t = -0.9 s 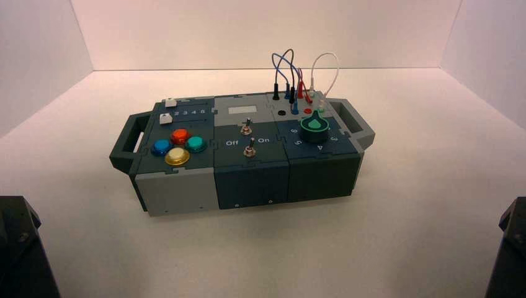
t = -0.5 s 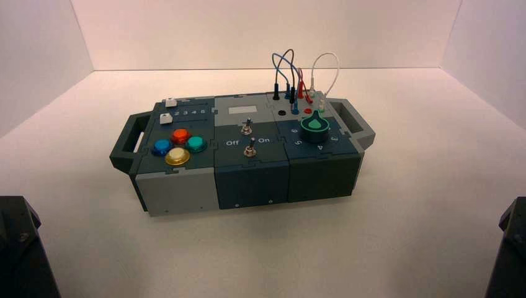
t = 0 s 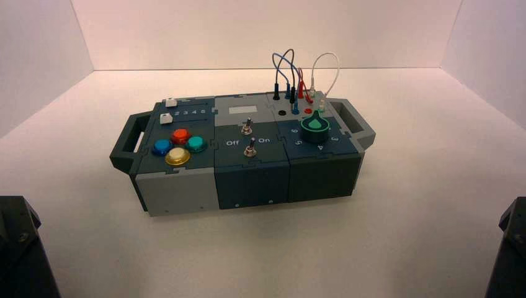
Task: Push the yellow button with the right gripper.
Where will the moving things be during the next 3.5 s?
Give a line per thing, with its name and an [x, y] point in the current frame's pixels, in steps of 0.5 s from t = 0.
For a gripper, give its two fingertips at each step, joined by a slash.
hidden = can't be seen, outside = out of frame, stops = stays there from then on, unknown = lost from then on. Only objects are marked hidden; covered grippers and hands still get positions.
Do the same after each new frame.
left gripper: outside [71, 22]/[76, 17] [56, 57]/[64, 52] [51, 74]/[61, 68] [45, 78]/[55, 72] stops
right gripper: outside outside outside [215, 60]/[220, 63] [158, 137]/[163, 137] [169, 151]/[173, 151] [174, 155]/[178, 155] [187, 132]/[191, 132]

